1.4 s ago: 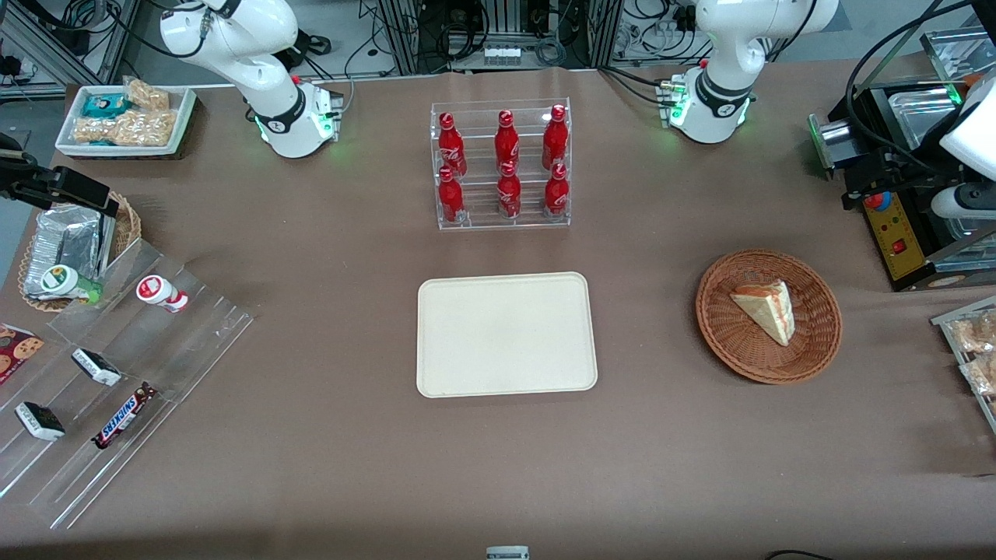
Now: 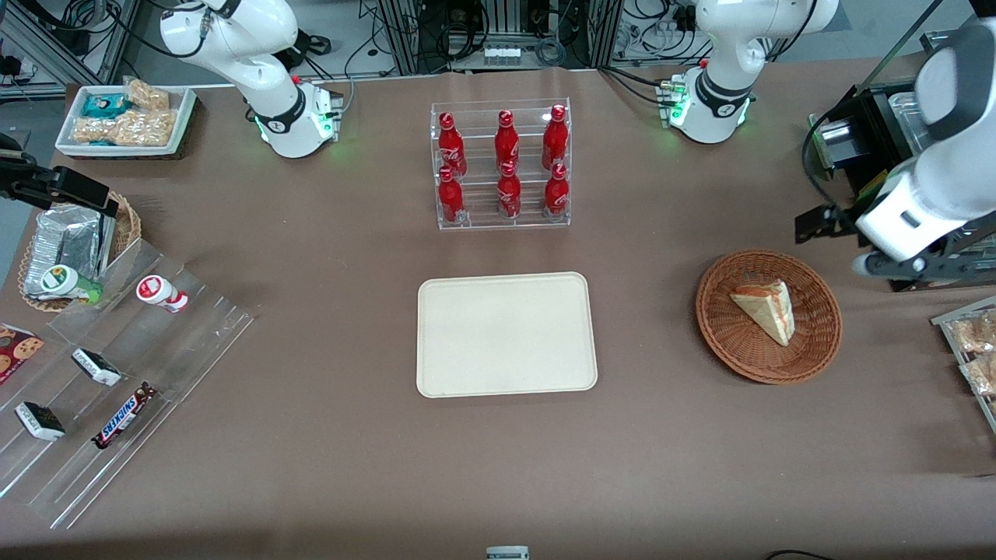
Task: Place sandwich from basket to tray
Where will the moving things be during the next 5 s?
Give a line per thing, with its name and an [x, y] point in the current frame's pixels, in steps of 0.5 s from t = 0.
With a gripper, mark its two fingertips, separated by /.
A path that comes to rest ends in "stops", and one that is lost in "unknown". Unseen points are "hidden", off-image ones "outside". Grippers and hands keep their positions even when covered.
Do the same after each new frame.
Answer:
triangular sandwich: [767, 310] [767, 310] [767, 310] [765, 310] [759, 312] [695, 320] [584, 330] [518, 335] [511, 333] stops
gripper: [799, 238]/[857, 241] [760, 274]/[808, 274] [772, 295]/[808, 273] [766, 313]/[791, 284] [770, 306]/[779, 294] [695, 309]/[701, 305] [572, 314]/[579, 312] [510, 318]/[516, 318] [507, 315]/[517, 314] [497, 320]/[538, 315] [575, 314]/[626, 302]

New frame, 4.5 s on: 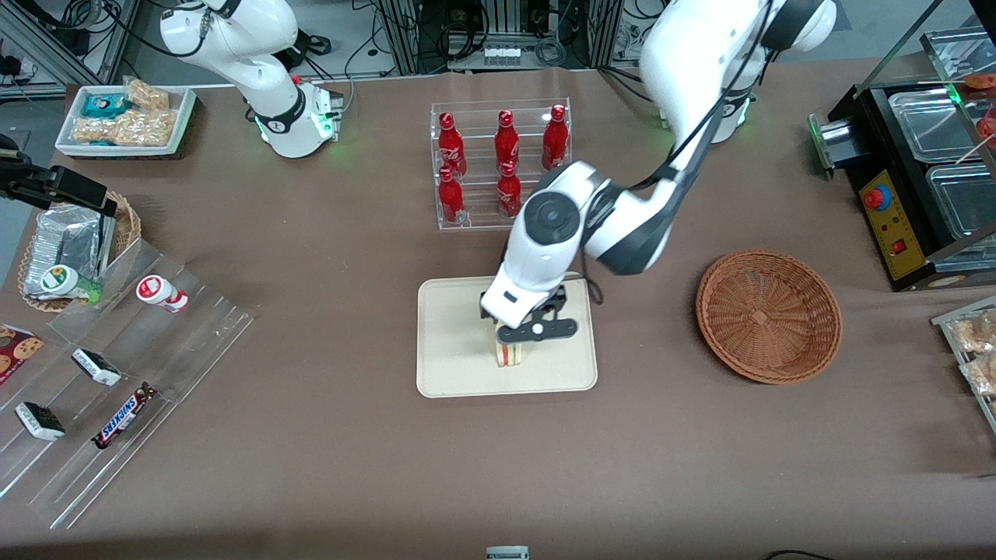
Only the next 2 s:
gripper: [497, 320]/[538, 315] [575, 314]/[626, 302] [715, 294]/[772, 290] [808, 259]/[869, 255] [839, 256]/[898, 248]

